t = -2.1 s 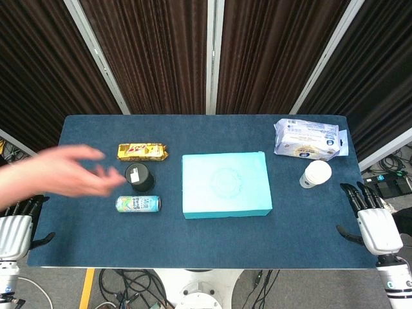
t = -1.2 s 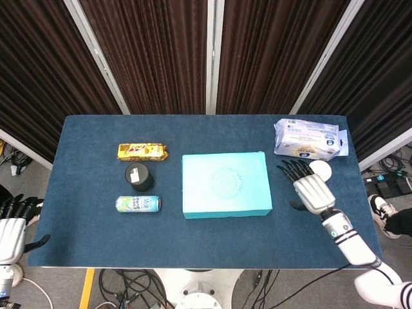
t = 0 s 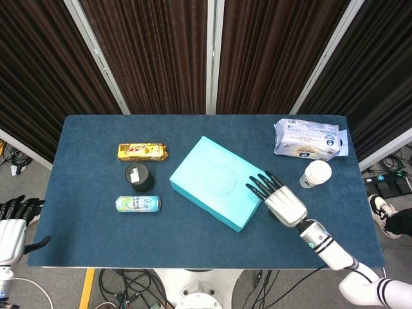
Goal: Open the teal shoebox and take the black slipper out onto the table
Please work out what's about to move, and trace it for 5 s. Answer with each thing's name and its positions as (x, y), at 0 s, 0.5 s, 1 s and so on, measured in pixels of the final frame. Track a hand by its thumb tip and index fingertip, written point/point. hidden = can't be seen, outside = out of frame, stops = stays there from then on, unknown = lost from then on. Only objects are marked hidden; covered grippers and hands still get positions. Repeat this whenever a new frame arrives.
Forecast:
teal shoebox: (220, 183) (220, 183) (217, 182) (216, 181) (218, 174) (220, 167) (229, 156) (233, 148) (232, 149) (230, 152) (230, 152)
left robot hand: (50, 238)/(44, 201) (49, 240)/(43, 204) (49, 241)/(43, 204) (50, 241)/(45, 205) (52, 243)/(48, 206) (53, 243)/(49, 206) (54, 243)/(51, 206) (54, 242)/(51, 205) stops
right robot hand: (265, 209)/(246, 185) (260, 203)/(243, 178) (252, 206)/(236, 185) (256, 207)/(241, 187) (257, 193)/(252, 174) (267, 180)/(266, 161) (280, 160)/(286, 143) (285, 131)/(302, 118) (281, 148)/(293, 111) (255, 180)/(248, 138) (236, 187)/(222, 156)

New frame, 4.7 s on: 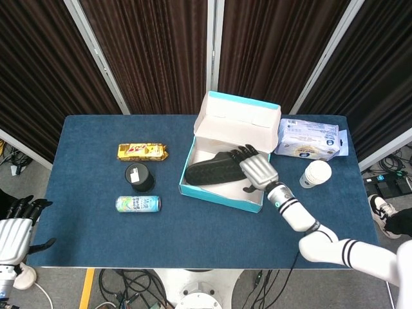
teal shoebox: (230, 152) (230, 152) (231, 152) (232, 151) (222, 159) stops
black slipper: (222, 169) (223, 171) (225, 173) (225, 170) (226, 159) (204, 182) (180, 213) (174, 236) (176, 219) (171, 217) (168, 216)
left robot hand: (55, 239)/(53, 202) (54, 239)/(52, 203) (54, 239)/(51, 204) (53, 239)/(51, 204) (54, 239)/(52, 204) (52, 240)/(48, 205) (49, 242)/(44, 207) stops
right robot hand: (243, 189)/(228, 153) (232, 185)/(218, 158) (224, 183)/(210, 163) (225, 180)/(213, 160) (228, 169)/(217, 150) (213, 193)/(200, 170) (194, 222)/(178, 199) (178, 236)/(164, 223) (180, 222)/(169, 203) (171, 214)/(158, 192) (168, 208)/(153, 183)

